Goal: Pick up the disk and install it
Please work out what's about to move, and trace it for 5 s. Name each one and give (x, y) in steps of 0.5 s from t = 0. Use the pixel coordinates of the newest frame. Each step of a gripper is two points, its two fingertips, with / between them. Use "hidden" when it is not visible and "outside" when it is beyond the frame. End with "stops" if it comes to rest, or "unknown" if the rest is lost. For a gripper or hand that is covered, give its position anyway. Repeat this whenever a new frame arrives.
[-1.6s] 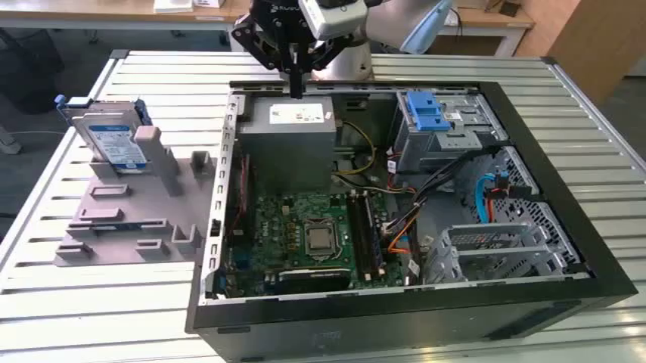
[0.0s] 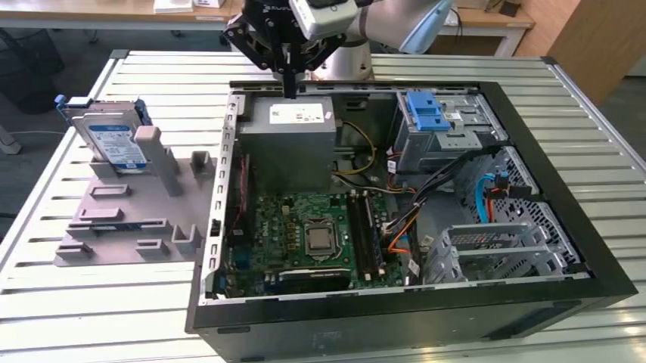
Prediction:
gripper: (294, 97)/(294, 97) (287, 97)/(287, 97) (281, 97)/(280, 97) (276, 96)/(276, 96) (272, 96)/(271, 96) (268, 96)/(268, 96) (265, 96)/(264, 96) (262, 96)/(261, 96) (259, 97)/(258, 97) (256, 97)/(256, 97) (253, 97)/(253, 97)

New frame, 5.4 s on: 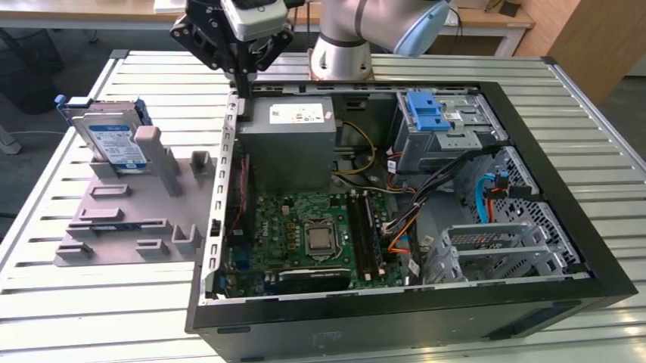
gripper: (251, 97)/(250, 97) (248, 98)/(248, 98) (243, 98)/(242, 98) (240, 98)/(240, 98) (237, 99)/(237, 99) (237, 99)/(236, 99) (237, 99)/(236, 99) (234, 99)/(234, 99) (229, 99)/(229, 99) (223, 99)/(223, 99) (216, 99)/(216, 99)

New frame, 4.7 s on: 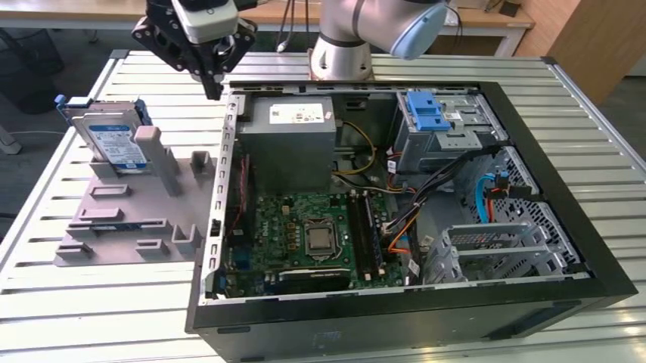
gripper: (220, 99)/(220, 99) (214, 99)/(213, 99) (212, 99)/(212, 99) (212, 99)/(212, 99) (205, 99)/(205, 99) (195, 98)/(195, 98) (184, 98)/(183, 98) (174, 98)/(174, 98) (165, 98)/(165, 98) (157, 98)/(157, 98) (151, 97)/(151, 97)

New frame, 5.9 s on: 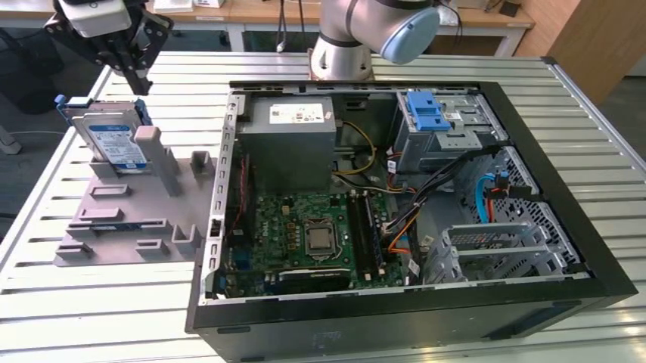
gripper: (149, 95)/(148, 95) (141, 93)/(141, 93) (131, 94)/(131, 94) (125, 95)/(125, 95) (120, 96)/(120, 96) (113, 98)/(113, 98) (102, 97)/(102, 97) (92, 94)/(92, 94) (86, 93)/(86, 93) (82, 93)/(81, 93) (81, 94)/(80, 94)

